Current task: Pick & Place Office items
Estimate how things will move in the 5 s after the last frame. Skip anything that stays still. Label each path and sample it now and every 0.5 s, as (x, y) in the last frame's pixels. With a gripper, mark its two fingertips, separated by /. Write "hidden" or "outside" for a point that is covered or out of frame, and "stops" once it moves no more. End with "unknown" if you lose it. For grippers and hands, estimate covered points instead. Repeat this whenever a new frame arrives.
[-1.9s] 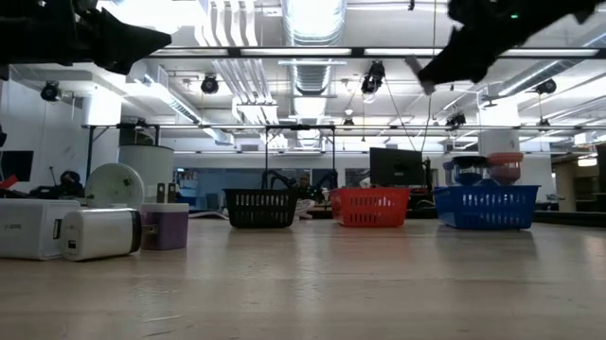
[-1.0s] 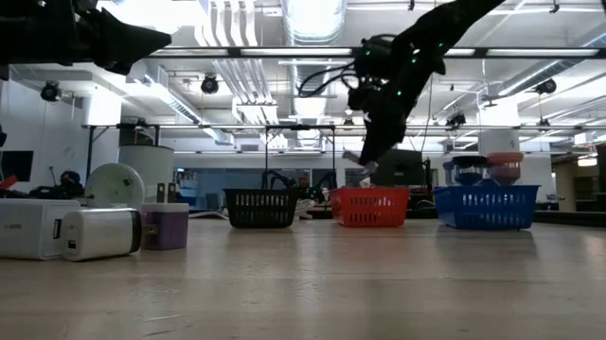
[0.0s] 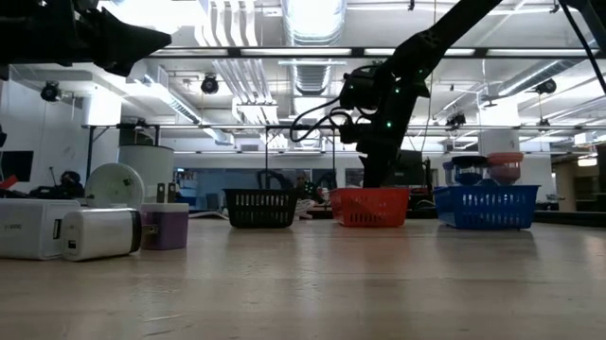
robot's left gripper: (169, 42)/(169, 42) (169, 42)/(169, 42) (169, 42)/(169, 42) (169, 43)/(169, 42) (169, 44)/(169, 43) (169, 44)/(169, 44) (168, 50)/(168, 49) (169, 51)/(169, 50) (169, 56)/(169, 55) (169, 60)/(169, 60) (176, 68)/(176, 68)
robot's right gripper: (365, 197)/(367, 196) (365, 196)/(368, 195) (356, 163)/(359, 165) (353, 32)/(352, 40) outside outside (461, 37)/(461, 37) (462, 62)/(462, 62) (463, 51)/(463, 51) (461, 64)/(461, 64) (460, 66)/(460, 66)

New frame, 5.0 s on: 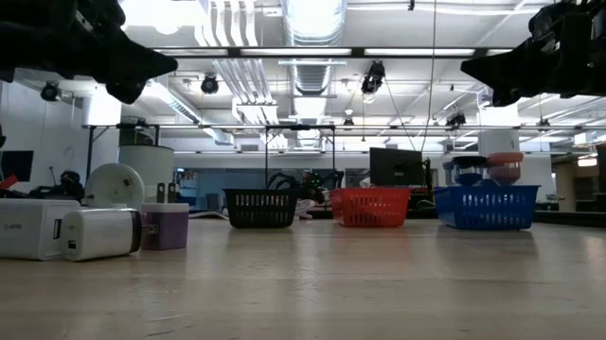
purple wall charger: (165, 224) (165, 224) (165, 224) (165, 224) (167, 224) (168, 223) (168, 222) (174, 202) (208, 92) hidden hidden
robot's left gripper: (176, 68)/(176, 68) (196, 67)/(196, 65) (204, 81)/(208, 62) (182, 152)/(200, 116) (193, 180)/(213, 147) (172, 212)/(190, 197) (184, 208)/(198, 198) (187, 201)/(189, 195) (227, 79)/(223, 67) outside outside
robot's right gripper: (460, 66)/(460, 66) (460, 72)/(460, 72) (459, 72)/(459, 72) (459, 75)/(459, 75) (459, 77)/(459, 77) (458, 82)/(458, 82) stops

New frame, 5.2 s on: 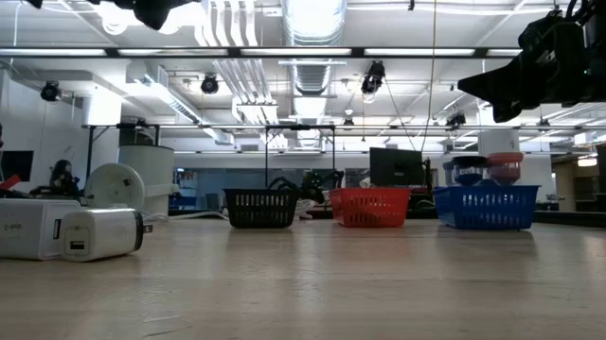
purple wall charger: hidden (165, 21) (150, 44) (151, 64) (152, 50) (163, 21) (205, 37) (244, 118) (245, 172) (246, 202) (243, 210)
robot's left gripper: outside (171, 17)/(164, 7) (163, 56)/(156, 46) (162, 69)/(156, 62) (163, 74)/(157, 67) (166, 25)/(166, 17) (209, 39)/(213, 36) (243, 109)/(246, 107) (247, 160)/(249, 161) (248, 185)/(249, 186) (247, 191)/(248, 193)
robot's right gripper: (457, 85)/(457, 85) (459, 61)/(459, 61) (460, 55)/(460, 55) (460, 56)/(460, 56) (460, 56)/(460, 56) (460, 55)/(460, 55) (458, 58)/(458, 58) (458, 58)/(458, 58) (458, 59)/(458, 59) stops

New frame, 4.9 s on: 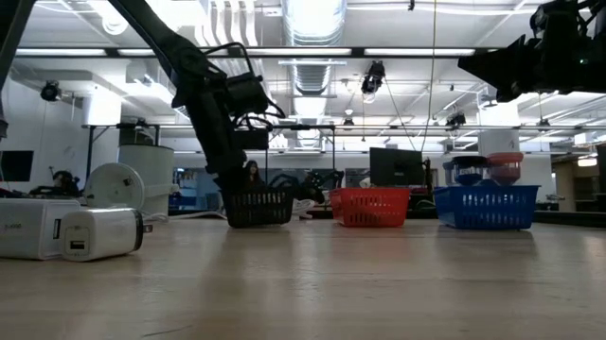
robot's left gripper: (247, 191)/(248, 193) (250, 188)/(251, 190) (236, 136)/(237, 135) (212, 60)/(212, 59) (192, 34)/(192, 33) (183, 34)/(183, 33) (175, 61)/(175, 61) (168, 74)/(168, 74) stops
robot's right gripper: (457, 63)/(457, 63) (457, 63)/(457, 63) (457, 63)/(457, 63) (454, 69)/(454, 69) (454, 70)/(454, 70) (454, 69)/(454, 69) (454, 69)/(454, 69) (454, 69)/(454, 69) (454, 69)/(454, 69) (452, 65)/(452, 65) (497, 92)/(497, 92)

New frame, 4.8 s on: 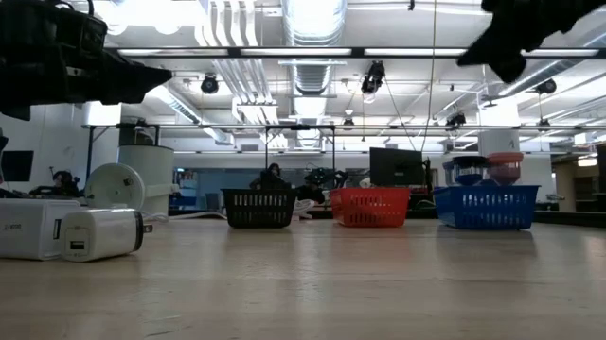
robot's right gripper: (454, 60)/(454, 60) (552, 94)/(552, 94) outside outside outside outside outside outside outside outside outside

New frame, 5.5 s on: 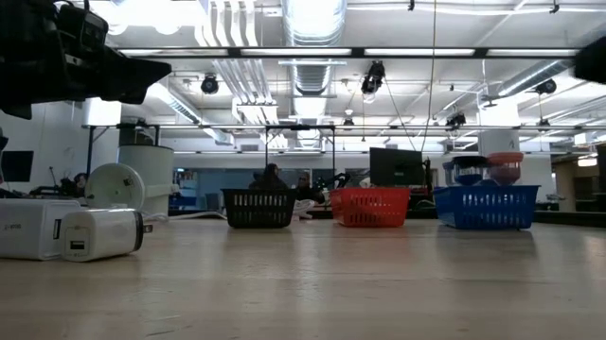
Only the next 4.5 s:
dark blue box: hidden hidden hidden (534, 8) (541, 31) (531, 36) (500, 38) (458, 48) (409, 95) (370, 153)
robot's right gripper: outside outside outside outside (537, 27)/(530, 31) (520, 32)/(515, 36) (497, 26)/(493, 29) (449, 51)/(448, 53) (399, 90)/(400, 91) (361, 157)/(362, 157)

